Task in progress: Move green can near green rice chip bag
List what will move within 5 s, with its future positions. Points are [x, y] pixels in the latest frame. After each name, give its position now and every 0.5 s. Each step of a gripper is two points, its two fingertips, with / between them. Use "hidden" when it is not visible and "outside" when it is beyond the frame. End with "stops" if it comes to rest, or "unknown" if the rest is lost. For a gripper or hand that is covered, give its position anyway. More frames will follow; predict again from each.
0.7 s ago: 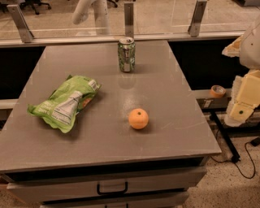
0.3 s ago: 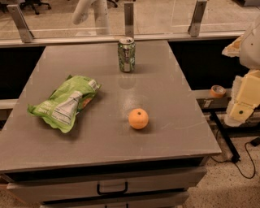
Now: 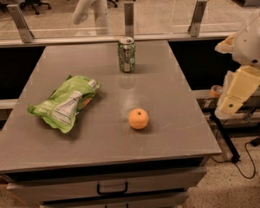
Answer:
green soda can: [127, 55] [127, 55] [127, 55] [127, 55] [127, 55] [127, 55] [127, 55] [127, 55] [127, 55] [125, 55] [118, 53]
robot gripper: [220, 115]/[216, 48] [197, 104]/[199, 48] [184, 100]/[188, 48] [177, 95]/[185, 45] [162, 83]/[179, 41] [148, 73]/[171, 39] [137, 68]/[161, 39] [127, 66]/[152, 39] [119, 64]/[142, 40] [114, 62]/[129, 44] [108, 57]/[119, 44]

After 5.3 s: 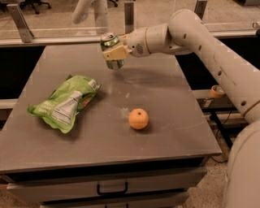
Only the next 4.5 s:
green soda can: [113, 51] [112, 52] [106, 57] [99, 63] [93, 68] [91, 69] stops
green rice chip bag: [66, 103] [66, 103] [66, 103] [66, 103] [66, 103] [66, 103] [64, 105] [62, 107] stops
robot gripper: [104, 55]/[114, 41] [103, 56]/[113, 42] [98, 60]/[108, 46] [90, 65]/[100, 52] [84, 70]/[94, 57] [81, 71]/[92, 58] [81, 75]/[96, 56] [82, 77]/[103, 53] [84, 72]/[113, 49] [98, 72]/[130, 48]

